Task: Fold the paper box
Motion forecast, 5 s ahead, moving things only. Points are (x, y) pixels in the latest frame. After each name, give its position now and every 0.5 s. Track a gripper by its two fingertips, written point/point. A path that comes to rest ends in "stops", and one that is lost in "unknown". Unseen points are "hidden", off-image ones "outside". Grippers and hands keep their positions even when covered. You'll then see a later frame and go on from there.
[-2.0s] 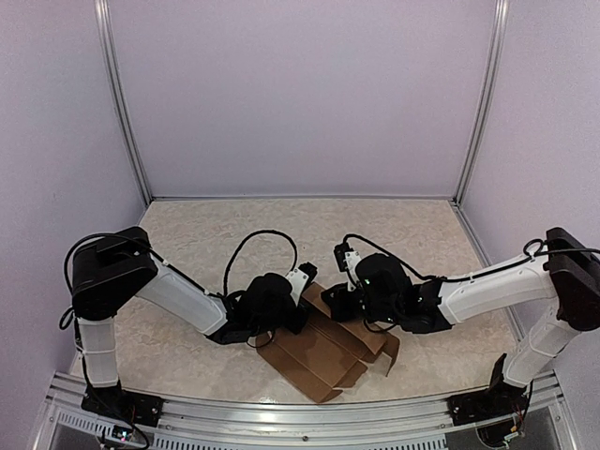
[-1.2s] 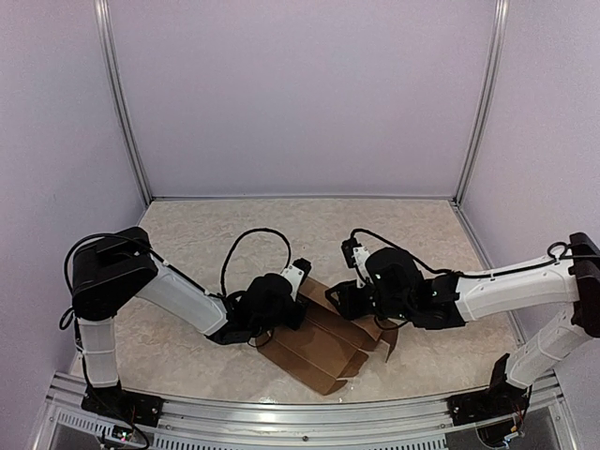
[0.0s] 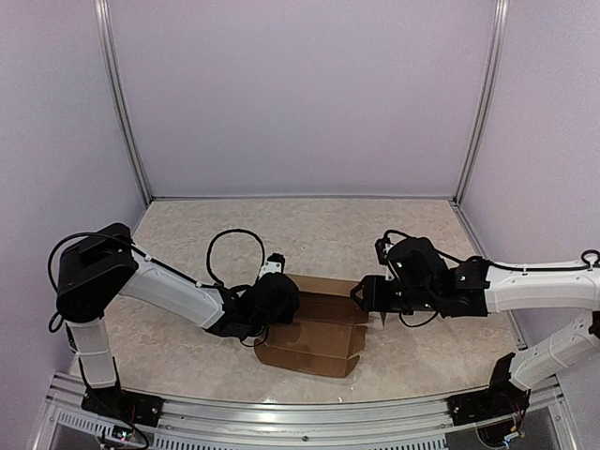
brown cardboard box: (313, 323) (314, 324) (315, 322) (315, 319) (306, 305) (292, 282) (290, 267) (289, 261) (290, 262) (293, 266) (295, 270)
robot's left gripper: (282, 296)/(283, 296) (285, 299)/(286, 299) (285, 298)/(286, 298) (287, 297)/(288, 297) (275, 283)/(276, 283) (261, 271)/(262, 271) (267, 257)/(267, 257) (270, 259)/(271, 259) (271, 258)/(272, 258) (274, 260)/(275, 260) (271, 256)/(272, 256)
robot's right gripper: (352, 292)/(369, 294) (347, 290)/(362, 293) (349, 286)/(356, 289) (348, 279)/(358, 283) (362, 252)/(375, 258) (394, 247)/(406, 253) (360, 257)/(371, 264) (337, 253)/(344, 260) (334, 242)/(338, 250) (331, 245)/(333, 249) (330, 246)/(333, 251)

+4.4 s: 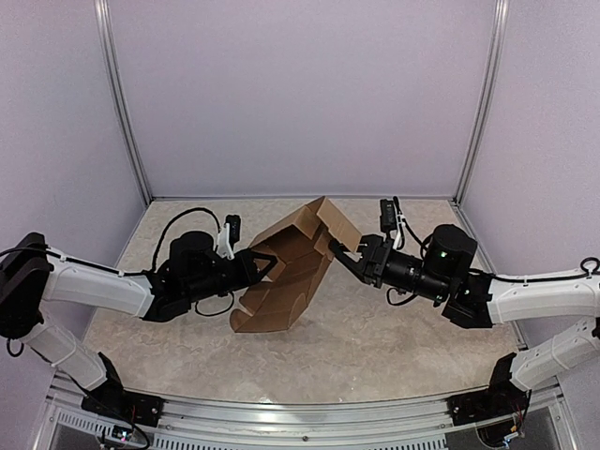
brown cardboard box: (292, 264) (297, 270) (288, 268) (275, 269) (271, 283) (269, 294) (271, 299) (268, 301) (265, 298) (264, 292) (268, 293)
robot's left gripper: (274, 260)/(275, 260) (270, 254)/(271, 254) (262, 252)/(263, 252) (236, 246)/(237, 246) (236, 253)/(237, 253) (240, 256)/(241, 256) (243, 260)/(244, 260) (242, 260)/(243, 261) (241, 262)/(242, 262) stops
robot's right gripper: (330, 244)/(333, 250) (331, 248)/(332, 249) (340, 247)/(345, 252) (348, 258)/(355, 258) (356, 240)/(369, 227) (340, 275)/(351, 256) (329, 282)/(338, 262) (317, 288)/(329, 267) (313, 280)/(327, 260) (302, 270)/(319, 253) (297, 265)/(316, 251)

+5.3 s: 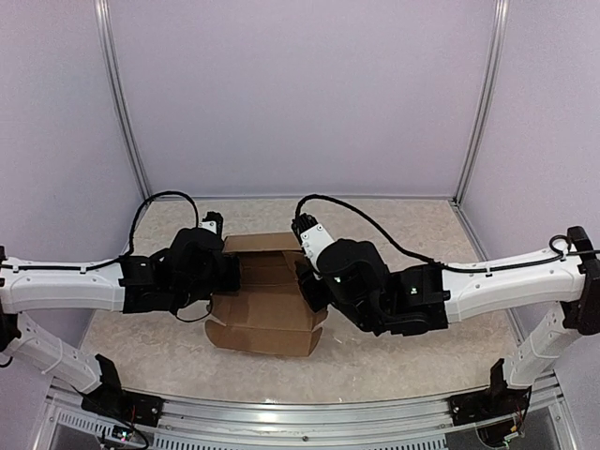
brown cardboard box: (268, 294) (265, 293) (263, 292) (260, 293) (271, 297) (283, 319) (281, 333) (277, 342) (274, 349) (276, 349) (279, 349)
robot's left gripper: (236, 263)/(237, 263) (234, 265)/(235, 265) (231, 267)/(236, 266) (223, 267)/(246, 263) (204, 274)/(238, 268) (183, 266)/(216, 263) (200, 264)/(230, 266) (237, 271)/(244, 272) (260, 294)/(260, 294) (271, 296)/(271, 296) (272, 296)/(272, 296)
robot's right gripper: (296, 265)/(314, 254) (300, 254)/(309, 250) (303, 249)/(304, 249) (294, 248)/(295, 248) (298, 245)/(299, 245) (300, 269)/(300, 268) (277, 282)/(277, 282) (274, 297)/(275, 296) (275, 301)/(275, 301) (274, 309)/(279, 302) (274, 303)/(274, 302)

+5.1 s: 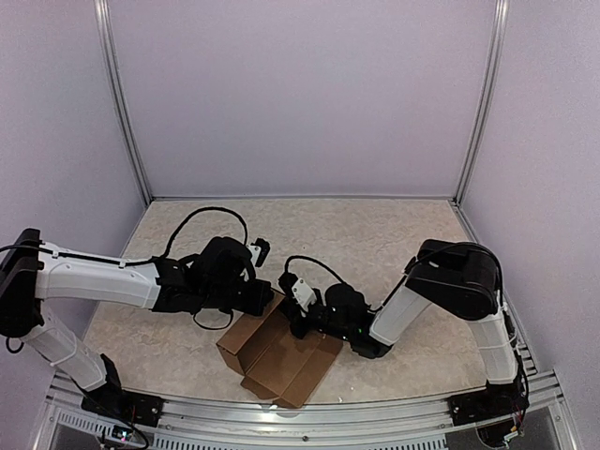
brown cardboard box: (279, 349) (279, 348) (278, 347) (277, 345) (278, 347) (280, 350) (280, 348) (277, 355) (277, 360) stops
robot's left gripper: (272, 296)/(272, 296) (272, 296)/(272, 296) (272, 296)/(272, 296) (271, 295)/(272, 295) (271, 295)/(272, 295) (271, 296)/(271, 296) (272, 294)/(272, 294) (271, 295)/(271, 295) (271, 295)/(271, 295) (263, 294)/(264, 294) (249, 292)/(264, 296)
robot's right gripper: (274, 302)/(275, 301) (272, 303)/(277, 296) (273, 298)/(274, 297) (268, 309)/(277, 298) (274, 308)/(275, 307) (269, 306)/(278, 296) (272, 294)/(273, 294) (269, 308)/(283, 290) (284, 310)/(299, 286) (310, 309)/(329, 289) (338, 337)/(357, 326)

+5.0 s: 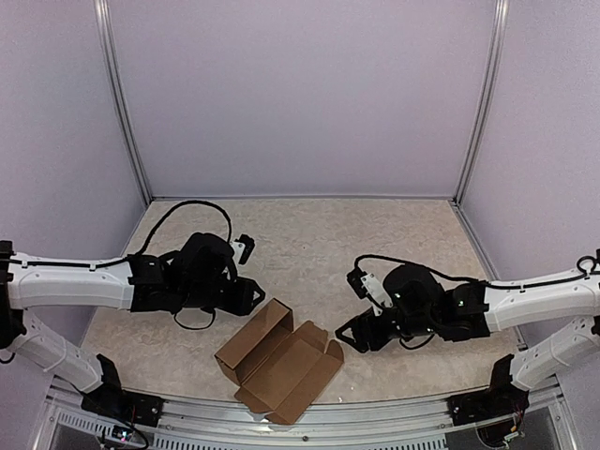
brown cardboard box: (278, 362) (278, 362) (278, 362) (276, 360) (272, 357) (266, 353) (259, 335) (285, 316) (308, 305) (321, 313) (326, 319)
robot's left gripper: (249, 292)/(264, 296) (242, 297)/(267, 305) (241, 303)/(267, 311) (239, 303)/(264, 311) (233, 302)/(259, 309) (228, 297)/(254, 304) (213, 287)/(240, 294) (188, 256)/(214, 262) (191, 257)/(218, 263) (221, 277)/(245, 288) (238, 290)/(259, 310)
robot's right gripper: (337, 333)/(356, 322) (341, 363)/(357, 358) (333, 371)/(347, 373) (322, 360)/(333, 367) (322, 355)/(328, 358) (317, 343)/(318, 343) (307, 309)/(307, 309) (312, 277)/(312, 277) (333, 263)/(333, 262) (321, 272)/(321, 271) (305, 277)/(305, 277)

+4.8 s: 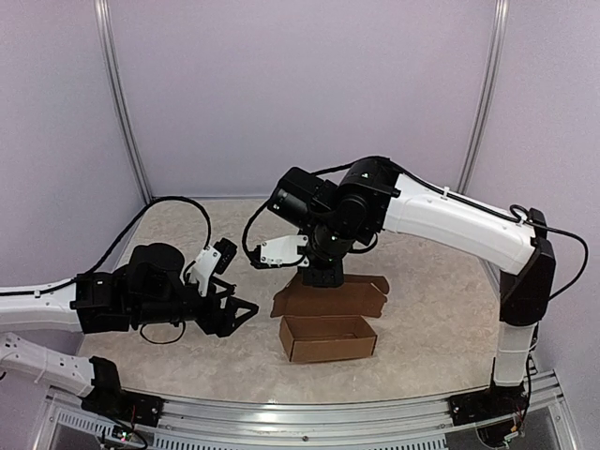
brown cardboard box: (329, 318) (324, 322) (322, 326) (313, 319) (312, 320) (316, 326) (309, 317) (297, 316) (285, 319) (282, 314) (281, 312)
robot's left gripper: (234, 290)/(257, 309) (249, 288)/(263, 302) (254, 292)/(264, 305) (259, 294)/(269, 307) (264, 296)/(273, 307) (272, 300)/(273, 300) (270, 297)/(270, 297) (253, 297)/(254, 298) (236, 298)/(236, 298) stops
robot's right gripper: (308, 276)/(308, 276) (304, 282)/(304, 281) (309, 282)/(309, 282) (304, 277)/(304, 277) (304, 280)/(304, 280) (305, 282)/(305, 282) (319, 284)/(323, 254) (349, 277)/(366, 247) (342, 295)/(358, 275) (333, 303)/(344, 291) (331, 299)/(341, 288)

